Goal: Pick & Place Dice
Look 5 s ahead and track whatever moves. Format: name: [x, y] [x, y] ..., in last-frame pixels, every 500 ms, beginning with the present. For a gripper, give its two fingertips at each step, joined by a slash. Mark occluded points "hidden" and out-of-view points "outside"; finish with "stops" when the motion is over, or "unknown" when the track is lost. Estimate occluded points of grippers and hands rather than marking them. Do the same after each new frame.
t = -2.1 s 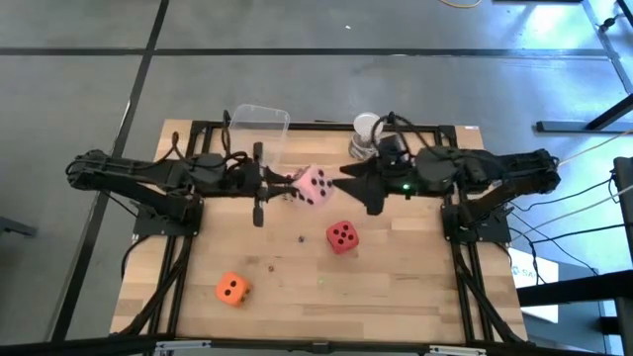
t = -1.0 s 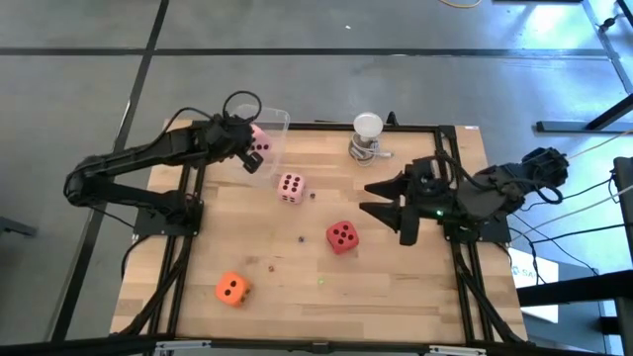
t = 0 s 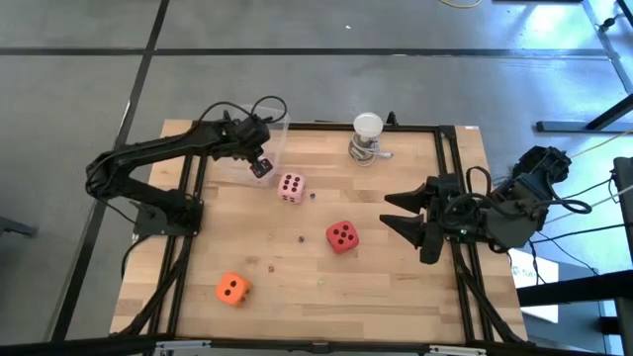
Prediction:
robot's left gripper: [260, 147]/[260, 147] [267, 169]/[267, 169] [258, 154]/[259, 156] [263, 162]/[267, 172] [284, 186]/[283, 198] [285, 197]/[285, 208] [264, 177]/[266, 187] [260, 180]/[262, 190] [257, 186]/[258, 196] stops
robot's right gripper: [380, 216]/[385, 197] [380, 218]/[385, 198] [380, 221]/[385, 201] [380, 221]/[385, 201] [382, 223]/[388, 199] [371, 233]/[372, 208] [351, 245]/[348, 220] [342, 264]/[334, 238] [350, 258]/[341, 231] [349, 256]/[343, 231] [350, 249]/[344, 226]

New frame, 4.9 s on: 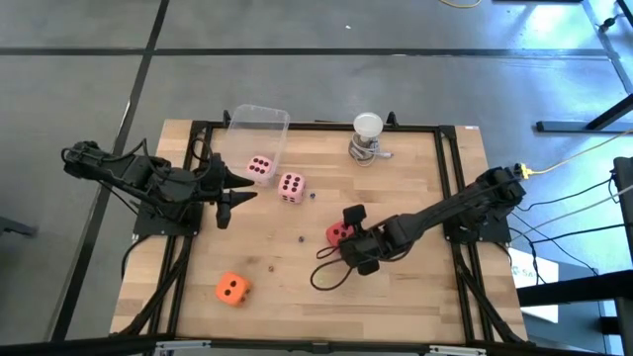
large red die: [342, 237] [342, 237] [340, 237] [340, 236] [341, 231] [342, 230] [341, 234] [330, 234] [319, 234] [314, 233] [308, 236]
robot's left gripper: [255, 184]/[257, 194] [255, 184]/[257, 194] [255, 184]/[257, 193] [255, 184]/[257, 193] [255, 185]/[257, 195] [255, 185]/[257, 194] [255, 186]/[258, 196] [276, 201]/[279, 212] [281, 213]/[284, 229] [296, 228]/[295, 250] [298, 223]/[297, 248]
robot's right gripper: [350, 249]/[344, 225] [347, 249]/[338, 227] [343, 245]/[338, 227] [343, 245]/[339, 230] [345, 234]/[345, 229] [348, 223]/[348, 223] [347, 231]/[347, 231] [338, 224]/[338, 224] [325, 225]/[325, 225] [322, 224]/[322, 224] [316, 225]/[316, 225]

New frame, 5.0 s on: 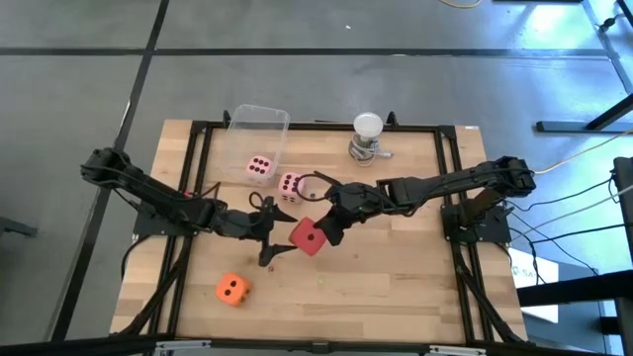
large red die: [308, 236] [308, 236] [310, 233] [313, 232] [302, 231] [297, 229] [298, 226] [299, 227] hidden hidden hidden
robot's left gripper: [298, 223]/[297, 248] [299, 226]/[296, 252] [300, 222]/[300, 245] [301, 225]/[301, 234] [301, 233]/[301, 233] [300, 232]/[300, 232] [291, 231]/[291, 234] [303, 232]/[305, 250] [309, 226]/[310, 246] [306, 221]/[307, 240] [302, 221]/[304, 239]
robot's right gripper: [316, 225]/[316, 225] [312, 221]/[312, 221] [308, 215]/[308, 215] [307, 215]/[307, 215] [309, 223]/[309, 223] [311, 225]/[311, 225] [314, 232]/[314, 232] [365, 211]/[365, 211] [394, 215]/[394, 215] [404, 220]/[404, 220] [407, 218]/[407, 218]

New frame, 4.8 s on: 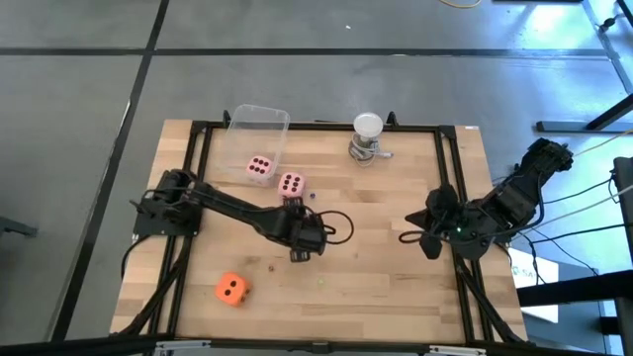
large red die: hidden hidden hidden [298, 227] [299, 227] [297, 210] [280, 164] [254, 147] [251, 154] [249, 158] [247, 161]
robot's left gripper: [303, 219]/[305, 238] [292, 226]/[293, 244] [291, 227]/[291, 236] [296, 229]/[297, 236] [304, 232]/[304, 232] [302, 217]/[302, 217] [289, 161]/[289, 161] [246, 133]/[246, 133] [248, 142]/[248, 142] [253, 145]/[253, 145] [254, 148]/[254, 148]

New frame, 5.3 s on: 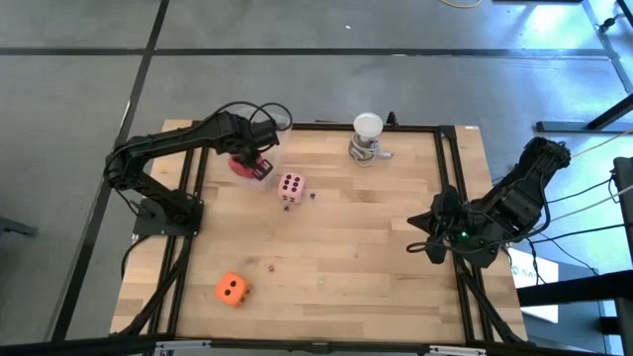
robot's left gripper: [247, 155]/[249, 157] [243, 158]/[252, 166] [246, 153]/[256, 162] [258, 175]/[264, 183] [287, 200]/[288, 209] [284, 248]/[283, 257] [273, 255]/[270, 265] [265, 251]/[265, 264] [271, 258]/[268, 270] [269, 262]/[268, 274] [270, 265]/[270, 277]

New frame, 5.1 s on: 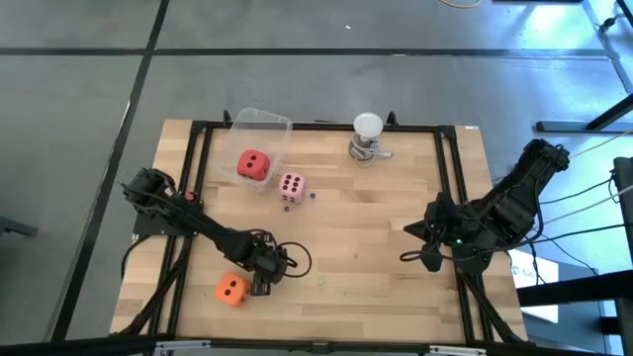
clear plastic container: [254, 148] [254, 148] [254, 148] [254, 148] [254, 148] [254, 148] [254, 148] [254, 148] [252, 149] [243, 154] [241, 155]
robot's left gripper: [271, 265]/[270, 277] [269, 267]/[269, 274] [269, 272]/[269, 273] [300, 270]/[300, 271] [301, 197]/[301, 198] [244, 150]/[244, 151] [233, 158]/[233, 158] [228, 161]/[229, 161] [229, 168]/[230, 169] [233, 178]/[233, 179] [228, 172]/[232, 174]

